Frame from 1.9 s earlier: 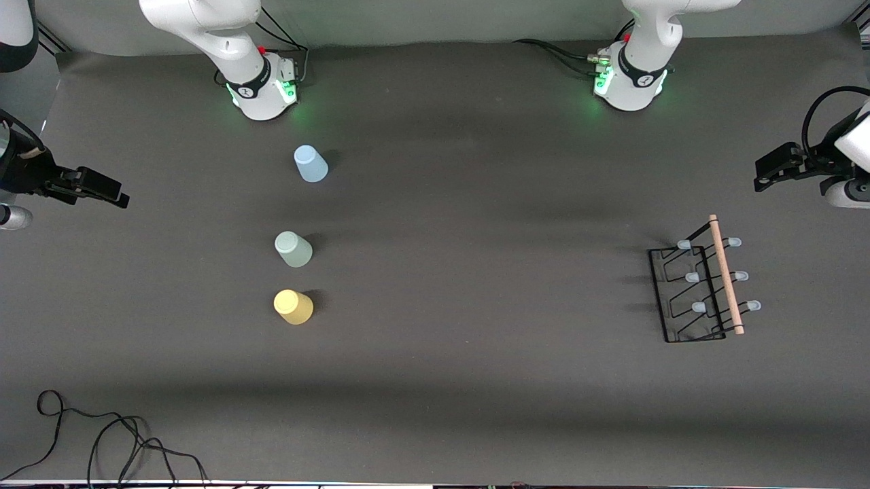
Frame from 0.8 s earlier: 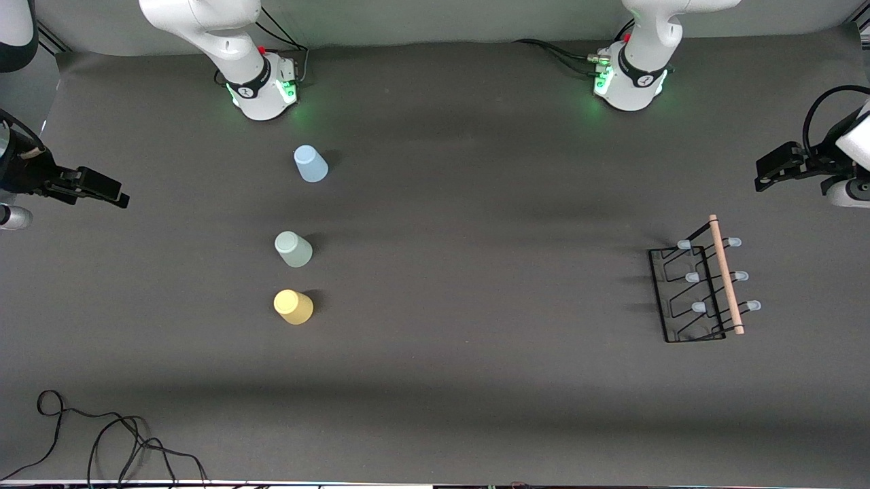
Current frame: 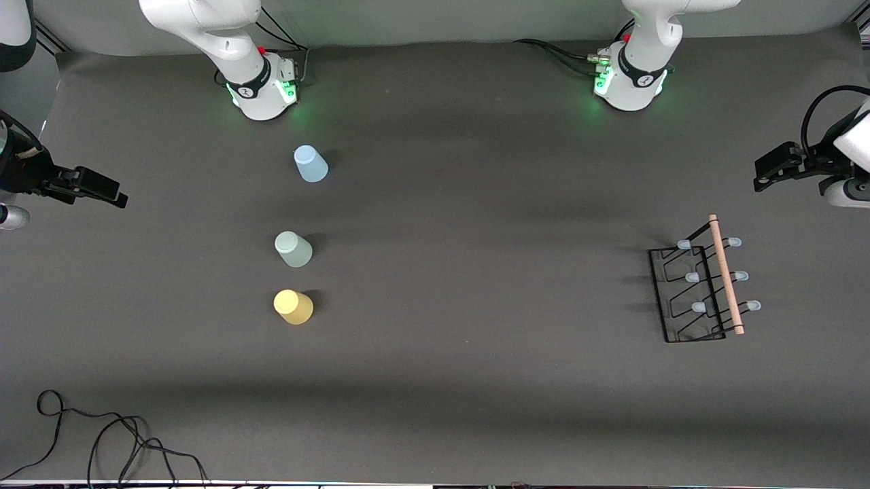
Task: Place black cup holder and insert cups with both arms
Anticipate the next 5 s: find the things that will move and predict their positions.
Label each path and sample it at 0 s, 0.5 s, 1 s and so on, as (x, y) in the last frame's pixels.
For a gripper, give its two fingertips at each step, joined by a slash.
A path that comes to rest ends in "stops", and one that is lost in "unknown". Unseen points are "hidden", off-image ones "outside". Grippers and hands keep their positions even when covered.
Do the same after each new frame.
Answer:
black wire cup holder with wooden handle: (699, 284) (699, 284) (699, 284) (699, 284) (699, 284) (701, 295) (597, 289) (532, 271) (467, 253) (415, 237) (405, 228)
robot's left gripper: (759, 186)/(819, 190) (760, 193)/(821, 196) (743, 235)/(789, 237) (712, 262)/(742, 263) (703, 273)/(725, 274) (715, 283)/(723, 283) (603, 270)/(612, 269) (488, 224)/(496, 224) (423, 208)/(430, 207) (405, 216)/(412, 215) (393, 210)/(403, 210)
robot's right gripper: (77, 199)/(124, 203) (77, 199)/(124, 203) (77, 199)/(124, 203) (77, 199)/(124, 203) (77, 199)/(124, 202) (77, 199)/(124, 202) (79, 199)/(125, 202) (80, 199)/(127, 202) (78, 199)/(125, 202) (77, 198)/(123, 202) (149, 212)/(194, 215)

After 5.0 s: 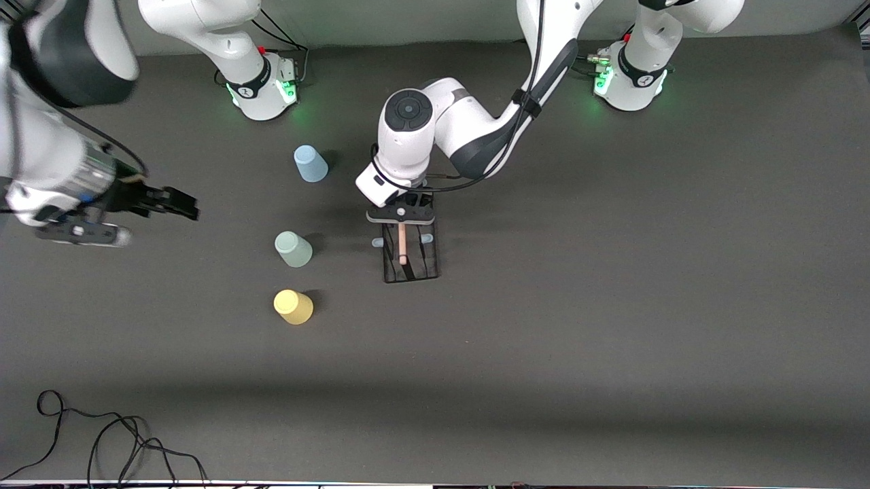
pale green cup: (292, 249) (292, 249) (292, 249) (292, 249) (296, 249) (298, 249) (297, 248) (300, 238) (343, 208) (364, 194) (373, 191)
robot's left gripper: (392, 210)/(403, 210) (380, 218)/(422, 219) (492, 233)/(542, 228) (627, 248)/(681, 244) (721, 214)/(780, 216) (723, 201)/(778, 201) (737, 204)/(795, 203) (739, 202)/(797, 202) (734, 198)/(792, 199) stops
robot's right gripper: (151, 213)/(195, 215) (217, 237)/(255, 239) (256, 258)/(291, 260) (265, 257)/(298, 259) (269, 252)/(302, 254) (280, 249)/(313, 251) (285, 246)/(310, 247) (276, 236)/(300, 238) (326, 203)/(350, 210) (357, 182)/(381, 190) (358, 186)/(382, 195)

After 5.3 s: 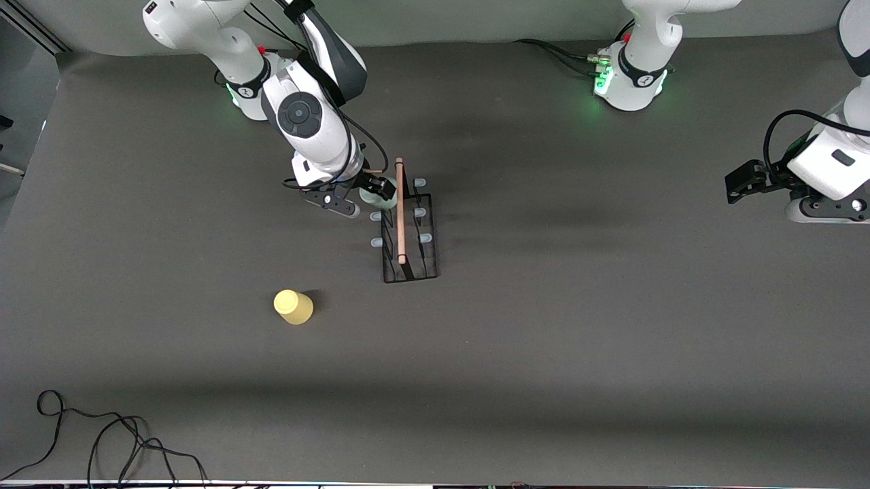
yellow cup: (292, 307) (292, 307) (292, 307) (292, 307) (292, 307) (291, 307) (303, 291) (333, 265) (367, 248) (375, 246) (382, 250)
robot's left gripper: (732, 198)/(790, 199) (731, 198)/(789, 199) (730, 198)/(788, 199) (718, 197)/(776, 199) (717, 198)/(775, 200) (719, 199)/(777, 201) (734, 203)/(792, 202) (746, 204)/(805, 201) (729, 207)/(788, 208) (749, 205)/(809, 211) (757, 195)/(819, 202)
robot's right gripper: (354, 185)/(385, 196) (336, 193)/(372, 204) (260, 250)/(298, 259) (262, 304)/(298, 311) (266, 307)/(301, 313) (271, 306)/(303, 311) (275, 297)/(300, 300) (326, 260)/(351, 267) (353, 245)/(378, 253) (358, 240)/(384, 248) (351, 240)/(386, 251)

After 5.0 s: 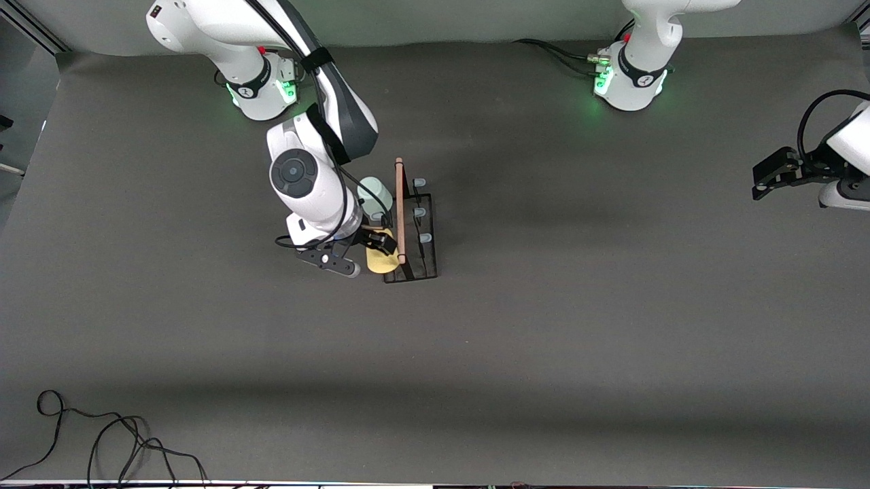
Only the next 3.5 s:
robot's right gripper: (351, 240)/(386, 251) (276, 225)/(317, 238) (153, 200)/(200, 209) (114, 197)/(164, 205) (111, 197)/(162, 205) (103, 203)/(153, 211) (80, 194)/(131, 200) (86, 198)/(135, 203)

